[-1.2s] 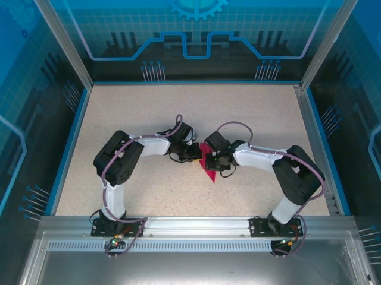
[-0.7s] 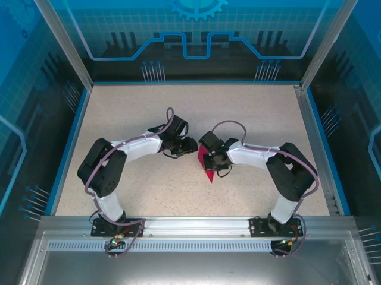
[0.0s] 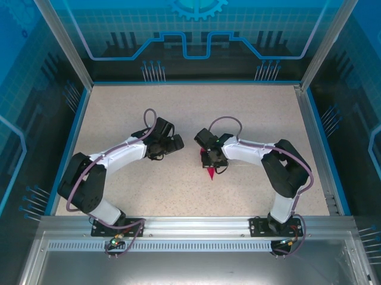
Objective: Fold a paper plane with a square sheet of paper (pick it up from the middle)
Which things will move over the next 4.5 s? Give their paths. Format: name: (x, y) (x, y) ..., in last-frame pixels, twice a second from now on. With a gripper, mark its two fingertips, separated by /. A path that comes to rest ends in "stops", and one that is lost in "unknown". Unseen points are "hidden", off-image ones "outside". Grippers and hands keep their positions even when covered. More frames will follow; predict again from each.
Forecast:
red paper plane: (209, 160) (208, 160) (198, 138) (199, 133) stops
robot's left gripper: (160, 152)/(178, 145) (153, 154)/(171, 146) (145, 154)/(163, 145) (139, 155)/(158, 146) (125, 142)/(145, 134) (112, 143)/(132, 136) (118, 140)/(139, 137) (121, 135)/(140, 133) (123, 135)/(143, 134) (124, 134)/(143, 134)
robot's right gripper: (210, 164)/(211, 164) (210, 165)/(211, 165) (199, 144)/(201, 144) (200, 138)/(203, 138) (199, 119)/(217, 119) (257, 131)/(279, 136) (261, 140)/(282, 143) (254, 133)/(275, 134) (249, 132)/(270, 131) (249, 131)/(270, 130)

